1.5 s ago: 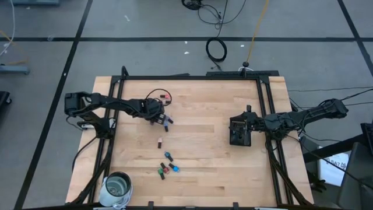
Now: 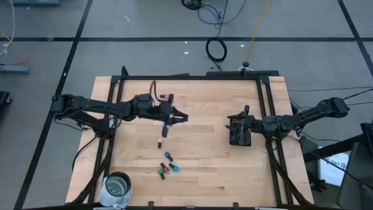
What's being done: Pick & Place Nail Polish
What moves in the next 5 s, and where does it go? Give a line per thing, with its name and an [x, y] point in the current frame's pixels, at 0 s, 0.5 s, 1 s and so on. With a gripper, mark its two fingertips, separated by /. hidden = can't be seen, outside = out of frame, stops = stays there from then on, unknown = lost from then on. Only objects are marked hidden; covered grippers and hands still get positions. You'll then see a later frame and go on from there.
dark nail polish bottle: [186, 118] [185, 125] [183, 131] [182, 134] [186, 129] [193, 122] [194, 122] [196, 123] [196, 124] [198, 125] [200, 126]
robot's left gripper: [189, 119]/[188, 120] [193, 126]/[192, 127] [190, 130]/[189, 131] [184, 137]/[182, 138] [191, 126]/[191, 127] [196, 121]/[195, 123] [198, 119]/[198, 120] [199, 120]/[199, 121] [199, 120]/[199, 121] [200, 113]/[200, 117] [190, 101]/[193, 109]
robot's right gripper: [225, 125]/[226, 118] [223, 127]/[224, 119] [218, 124]/[219, 115] [213, 123]/[215, 115] [199, 128]/[200, 120] [190, 126]/[191, 115] [189, 126]/[190, 117] [189, 125]/[190, 118] [189, 124]/[190, 120] [190, 128]/[190, 124] [206, 128]/[206, 124]

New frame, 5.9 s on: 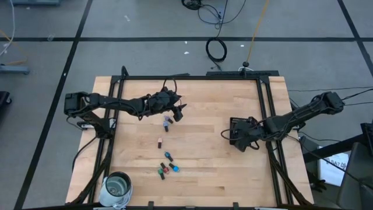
robot's left gripper: [182, 97]/[187, 104] [182, 97]/[186, 104] [170, 93]/[176, 97] [166, 97]/[172, 101] [162, 100]/[168, 105] [169, 111]/[174, 117] [167, 106]/[173, 111] [165, 105]/[172, 109] [164, 107]/[171, 111] [163, 109]/[169, 113] [166, 112]/[168, 113]
robot's right gripper: [235, 136]/[237, 133] [236, 136]/[238, 131] [229, 123]/[232, 119] [222, 121]/[223, 116] [221, 123]/[222, 117] stops

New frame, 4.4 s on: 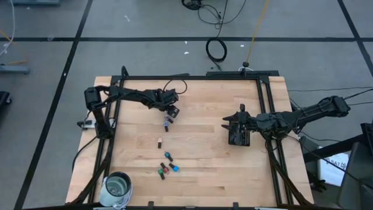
robot's left gripper: [163, 108]/[170, 112] [165, 111]/[168, 113] [169, 111]/[169, 112] [179, 107]/[180, 108] [189, 114]/[189, 115] [195, 115]/[195, 116] stops
robot's right gripper: [221, 125]/[222, 119] [221, 125]/[222, 119] [221, 124]/[222, 119] [221, 122]/[223, 117] [223, 116]/[225, 111] [219, 118]/[221, 111] [205, 122]/[208, 115] [196, 119]/[198, 112] stops

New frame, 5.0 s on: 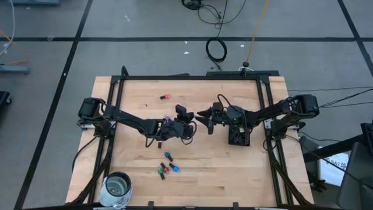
pale pink nail polish bottle: [196, 116] [197, 116] [197, 116] [199, 114] [208, 113] [231, 126] [236, 129] hidden hidden [240, 139] [240, 139]
robot's left gripper: [194, 114]/[194, 115] [195, 115]/[195, 117] [196, 112]/[196, 116] [199, 111]/[202, 122] [200, 114]/[202, 127] [186, 100]/[190, 109] [185, 98]/[189, 108] [185, 98]/[189, 108] [167, 91]/[175, 98] [158, 90]/[167, 95] [158, 95]/[166, 100]
robot's right gripper: [195, 117]/[196, 113] [195, 117]/[196, 115] [195, 117]/[196, 115] [199, 116]/[199, 114] [208, 114]/[209, 112] [233, 129]/[233, 127] [241, 135]/[243, 133] [237, 133]/[239, 129] [223, 123]/[225, 117] [223, 117]/[225, 111] [223, 117]/[225, 110]

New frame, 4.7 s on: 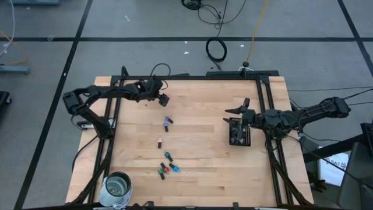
bright pink nail polish bottle: hidden hidden [166, 97] hidden hidden [168, 103] [181, 122] [177, 156] [170, 171] [180, 148] [173, 114]
robot's left gripper: [158, 91]/[166, 97] [159, 95]/[167, 101] [162, 99]/[166, 103] [164, 102]/[165, 103] [169, 103]/[170, 104] [165, 102]/[166, 103] [179, 121]/[179, 123] [180, 168]/[179, 169] [169, 182]/[168, 183] [178, 143]/[178, 144] [169, 109]/[169, 110]
robot's right gripper: [223, 117]/[225, 110] [223, 117]/[225, 110] [223, 117]/[225, 111] [223, 120]/[224, 113] [223, 121]/[224, 114] [220, 118]/[222, 111] [217, 114]/[219, 108] [217, 114]/[219, 108] [217, 114]/[219, 108] [217, 114]/[219, 108] [214, 113]/[216, 107]

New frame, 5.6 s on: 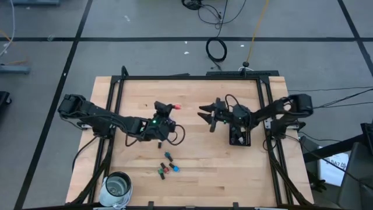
bright pink nail polish bottle: [175, 107] [178, 110] [178, 110] [181, 112] [182, 112] [182, 113] [183, 114] [186, 113] [205, 126] [223, 132] [233, 134]
robot's left gripper: [172, 105]/[172, 106] [175, 109]/[174, 110] [174, 108]/[174, 109] [179, 109]/[179, 110] [179, 110]/[179, 111] [181, 112]/[181, 115] [182, 117]/[184, 123] [172, 113]/[174, 119] [161, 108]/[163, 113] stops
robot's right gripper: [197, 112]/[198, 107] [184, 112]/[185, 105] [179, 112]/[181, 106] [179, 114]/[180, 108] [180, 113]/[180, 109] [180, 115]/[180, 113] [180, 116]/[180, 114] [183, 111]/[184, 109] [202, 129]/[202, 126] [224, 139]/[223, 136] [235, 130]/[235, 127]

